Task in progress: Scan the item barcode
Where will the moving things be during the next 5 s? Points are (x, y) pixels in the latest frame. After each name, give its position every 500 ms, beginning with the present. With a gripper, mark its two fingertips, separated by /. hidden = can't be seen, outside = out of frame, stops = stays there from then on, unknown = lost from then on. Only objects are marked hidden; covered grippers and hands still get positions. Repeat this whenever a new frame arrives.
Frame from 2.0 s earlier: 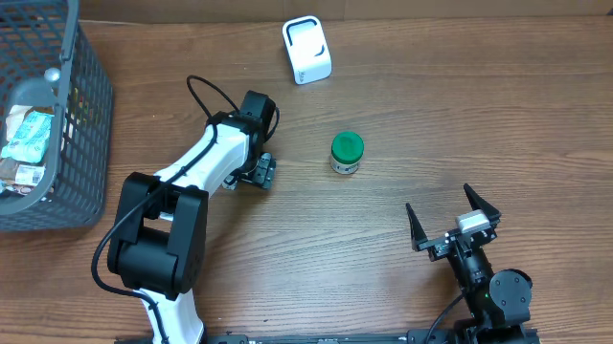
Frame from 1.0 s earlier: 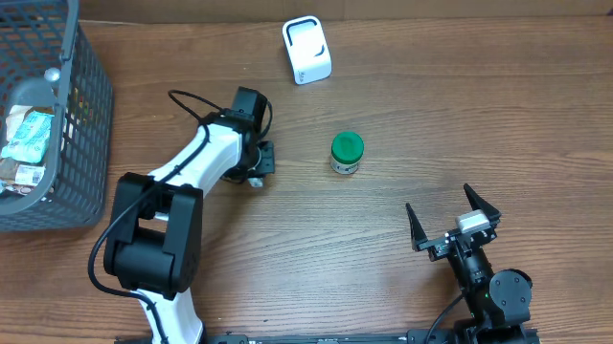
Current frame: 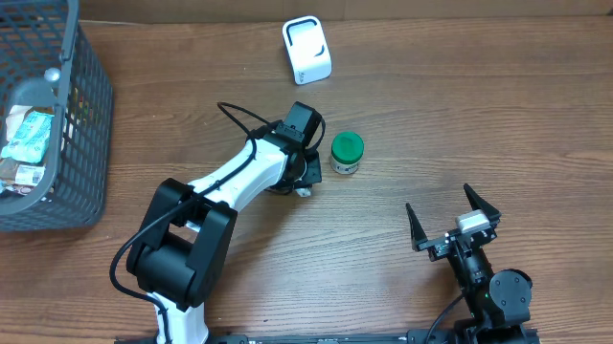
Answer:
small teal box: (304, 177) (304, 162) (309, 168) (314, 173) stops
green-lidded jar: (347, 153) (347, 153) (347, 153) (347, 153) (348, 152) (350, 151) (350, 151) (349, 153) (347, 158) (346, 163) (346, 170)
robot's left gripper: (301, 179)/(304, 178) (301, 164)/(304, 163) (308, 168)/(310, 167) (312, 176)/(315, 175) (306, 180)/(315, 179) (287, 180)/(326, 177) (301, 118)/(348, 121) (331, 126)/(372, 141) (332, 144)/(359, 155) (335, 155)/(362, 165) (329, 163)/(365, 172)

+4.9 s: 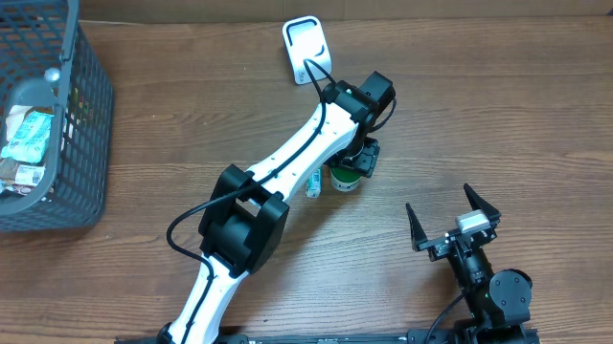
yellow bottle with silver cap: (67, 97) (67, 97) (67, 97) hidden (67, 97) (67, 97) (67, 97) (67, 97) (67, 97) (67, 97) (56, 81)
robot's left gripper: (332, 163)/(362, 171) (332, 138)/(377, 149) (255, 29)/(313, 32) outside outside outside outside/(44, 15) outside/(26, 22) (27, 77)/(63, 62) (52, 92)/(77, 82) (58, 92)/(72, 84)

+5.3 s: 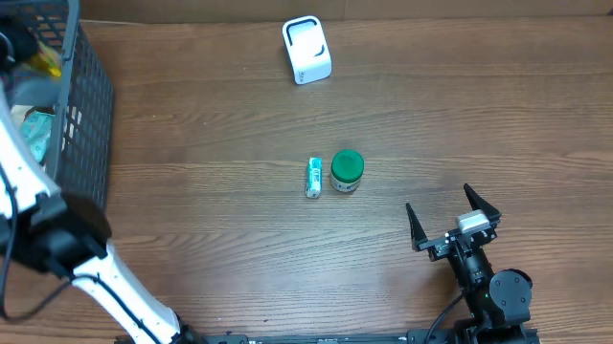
yellow bottle with silver cap: (40, 57) (81, 3) (261, 38) (364, 82) hidden hidden hidden hidden (388, 158) stops
robot's left gripper: (8, 43)/(22, 33) outside (258, 21)/(276, 21) (374, 75)/(390, 76) (403, 125)/(419, 126) (389, 137)/(404, 135) (377, 146)/(400, 143) (374, 132)/(421, 128) (361, 67)/(418, 62) (252, 39)/(313, 25) (203, 33)/(262, 23)

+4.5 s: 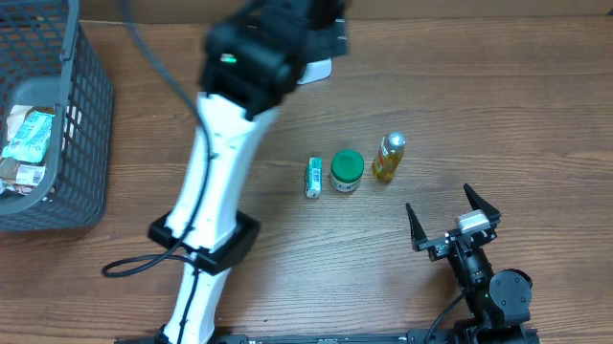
grey plastic basket: (46, 115) (46, 115) (46, 115) (46, 115) (46, 115) (46, 115) (43, 115) (36, 116) stops
light teal packet: (28, 137) (28, 137) (28, 137) (28, 137) (28, 137) (28, 137) (25, 137) (15, 139) stops
beige printed snack bag: (24, 153) (24, 153) (24, 153) (24, 153) (24, 153) (24, 153) (21, 153) (13, 154) stops
robot's left gripper: (252, 39)/(313, 25) (203, 33)/(262, 23) (203, 32)/(262, 27) (183, 36)/(241, 28) (115, 40)/(172, 22) (59, 59)/(113, 33) (28, 118)/(74, 84) (11, 136)/(54, 97) (11, 136)/(54, 98) (13, 135)/(55, 96) (24, 139)/(64, 101)

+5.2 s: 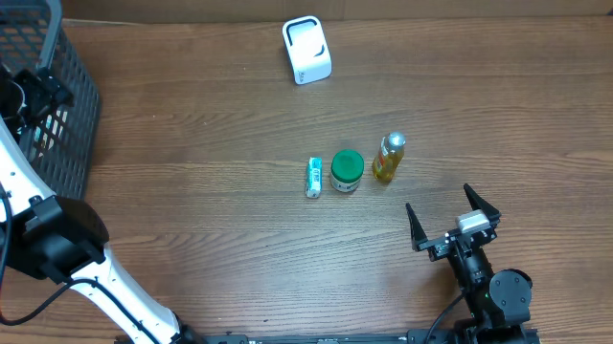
robot's left gripper: (32, 144)/(72, 107) (34, 142)/(73, 105) (29, 142)/(70, 106) (26, 127)/(66, 91) outside/(9, 44) outside outside outside outside/(13, 143) outside/(22, 127) outside/(47, 136)

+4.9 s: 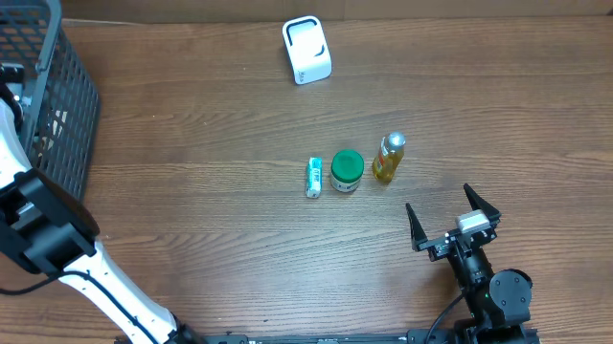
light teal packet: hidden hidden hidden hidden hidden hidden (33, 33) (163, 48) (220, 89) (223, 127) (210, 155)
beige printed snack bag: (10, 154) (10, 154) (10, 154) (10, 154) (2, 110) (0, 48) (91, 67) (192, 83) (236, 124) (235, 158) (219, 179)
robot's left gripper: outside/(44, 130) outside/(51, 146) (5, 158)/(33, 161) (11, 154)/(12, 154) outside outside (69, 56)/(71, 55) (182, 73)/(183, 72) (223, 116)/(225, 115) (225, 149)/(227, 149) (206, 171)/(207, 170)

